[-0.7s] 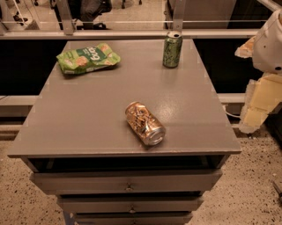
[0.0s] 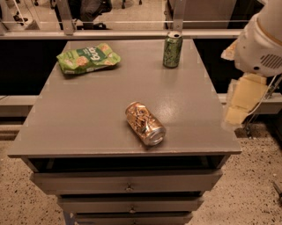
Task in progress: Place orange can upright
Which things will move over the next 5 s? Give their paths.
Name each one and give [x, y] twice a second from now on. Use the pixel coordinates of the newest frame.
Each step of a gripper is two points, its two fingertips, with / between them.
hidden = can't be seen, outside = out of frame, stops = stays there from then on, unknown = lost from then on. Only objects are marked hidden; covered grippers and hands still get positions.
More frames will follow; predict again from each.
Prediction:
orange can: [145, 123] [145, 123] [145, 123] [145, 123] [145, 123] [145, 123] [145, 123] [145, 122] [144, 114] [141, 103] [137, 94]
robot gripper: [227, 127]/[223, 56] [194, 125]/[203, 62] [162, 122]/[183, 67] [133, 120]/[167, 74] [116, 120]/[160, 83] [112, 125]/[162, 93] [119, 124]/[156, 102] [129, 120]/[150, 107] [126, 110]/[146, 97] [122, 97]/[140, 85] [120, 84]/[133, 73]

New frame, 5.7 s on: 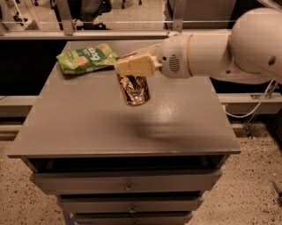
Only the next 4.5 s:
orange can: [132, 80] [133, 81] [134, 82] [132, 88] [130, 93] [133, 97] [135, 101] [137, 103] [139, 102] [140, 102]
robot gripper: [116, 67]/[123, 58] [117, 70]/[127, 56] [118, 73]/[131, 54] [117, 84]/[127, 61] [118, 93]/[124, 67] [122, 97]/[127, 72] [126, 102]/[130, 76] [130, 105]/[133, 78] [141, 110]/[146, 69] [157, 119]/[164, 56]

